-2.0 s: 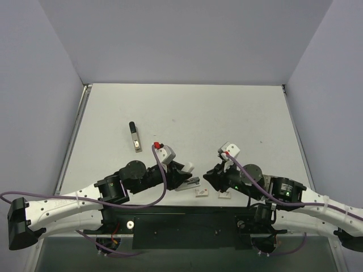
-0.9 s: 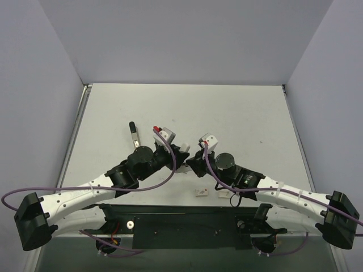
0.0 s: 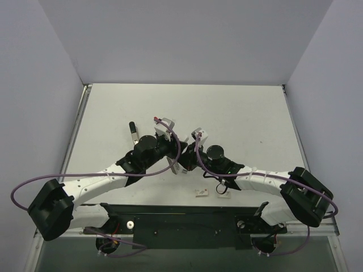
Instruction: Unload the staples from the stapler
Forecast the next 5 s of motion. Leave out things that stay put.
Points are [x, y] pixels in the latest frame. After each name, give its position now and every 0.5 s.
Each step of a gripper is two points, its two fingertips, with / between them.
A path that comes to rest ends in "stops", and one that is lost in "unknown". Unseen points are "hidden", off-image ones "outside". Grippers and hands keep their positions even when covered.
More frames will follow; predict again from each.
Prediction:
white stapler: [178, 155] [175, 155] [175, 155] [174, 156] [174, 156] [173, 156] [173, 155] [177, 145] [177, 142] [181, 158] [182, 167]
robot's left gripper: [181, 140]/[187, 142] [182, 138]/[188, 141] [182, 138]/[187, 141] [181, 142]/[186, 144] [181, 141]/[186, 143] [180, 140]/[186, 142] [179, 139]/[185, 141] [179, 135]/[185, 137] [175, 134]/[181, 137] [182, 149]/[185, 153] [186, 160]/[188, 165]
robot's right gripper: [174, 158]/[175, 158] [173, 160]/[174, 160] [174, 158]/[175, 158] [174, 160]/[175, 160] [174, 159]/[175, 159] [174, 159]/[175, 159] [173, 159]/[174, 158] [180, 151]/[181, 151] [193, 155]/[194, 154] [195, 165]/[196, 164] [190, 167]/[191, 166]

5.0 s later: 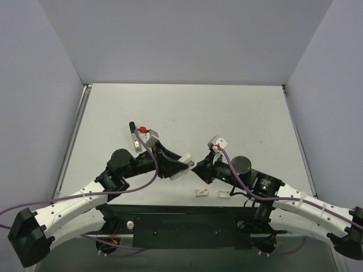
white stapler: [182, 167] [184, 158] [183, 161] [172, 154] [158, 144] [157, 139] [160, 138] stops
robot's left gripper: [186, 160]/[188, 165] [190, 153]/[193, 159] [186, 154]/[189, 159] [173, 149]/[179, 152] [155, 137]/[162, 138] [153, 134]/[159, 134] [157, 135]/[163, 135] [157, 135]/[164, 135] [157, 139]/[168, 139] [155, 138]/[165, 139] [156, 131]/[166, 131]
robot's right gripper: [189, 167]/[190, 166] [183, 165]/[184, 164] [185, 165]/[186, 163] [200, 159]/[201, 158] [200, 166]/[201, 165] [200, 168]/[202, 167] [201, 170]/[202, 169] stops

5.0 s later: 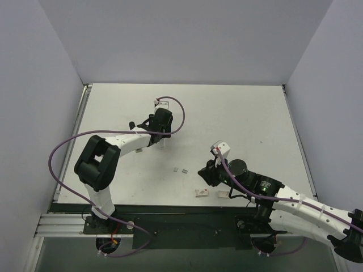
white stapler: [162, 138] [162, 138] [159, 139] [154, 137] [152, 137] stops
robot's left gripper: [156, 131]/[166, 131] [157, 133]/[165, 133] [156, 133]/[162, 133] [149, 129]/[155, 129] [149, 132]/[155, 133] [146, 132]/[152, 131] [141, 133]/[156, 132] [152, 133]/[168, 134] [158, 152]/[174, 155] [163, 158]/[179, 163] [163, 158]/[179, 163]
robot's right gripper: [198, 172]/[201, 170] [197, 172]/[200, 170] [197, 172]/[200, 170] [196, 173]/[198, 171] [195, 174]/[197, 172] [194, 174]/[197, 172] [194, 176]/[199, 172] [198, 178]/[205, 173] [217, 184]/[227, 182] [227, 194]/[238, 195] [227, 199]/[239, 199]

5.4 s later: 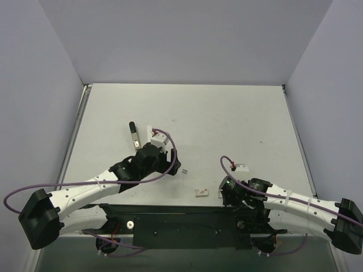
small white staple box tray: [225, 194] hidden hidden hidden hidden hidden [202, 171] stops
robot's left gripper: [165, 158]/[180, 163] [165, 158]/[180, 164] [164, 159]/[179, 165] [162, 160]/[178, 165] [161, 160]/[176, 165] [158, 156]/[174, 161] [148, 156]/[164, 160] [141, 156]/[158, 159] [136, 155]/[154, 157] stops
robot's right gripper: [226, 201]/[238, 201] [222, 200]/[234, 199] [217, 194]/[228, 194] [209, 183]/[219, 181] [201, 174]/[210, 171] [196, 165]/[208, 159] [185, 172]/[194, 162] [179, 176]/[185, 164] [181, 178]/[185, 168] [181, 175]/[185, 168] [182, 173]/[185, 168]

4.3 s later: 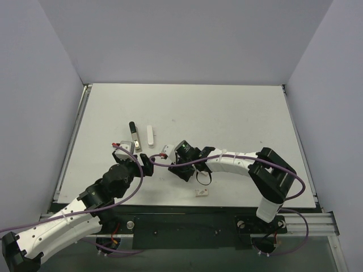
robot's right gripper: [181, 177]/[185, 168] [182, 173]/[185, 168] [183, 172]/[185, 169] [183, 167]/[185, 165] [195, 171]/[197, 169] [200, 177]/[202, 175] [203, 176]/[205, 175] [206, 174]/[209, 173] [205, 169]/[208, 168] [201, 168]/[204, 166] [200, 168]/[202, 166]

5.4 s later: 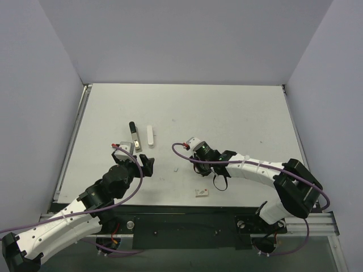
robot's right gripper: [200, 170]/[203, 168] [199, 171]/[202, 169] [199, 171]/[202, 168] [199, 169]/[201, 167] [200, 170]/[201, 169] [200, 172]/[201, 171] [191, 165]/[194, 162] [179, 171]/[184, 165] [175, 175]/[179, 168] [173, 173]/[177, 167] [174, 171]/[176, 168]

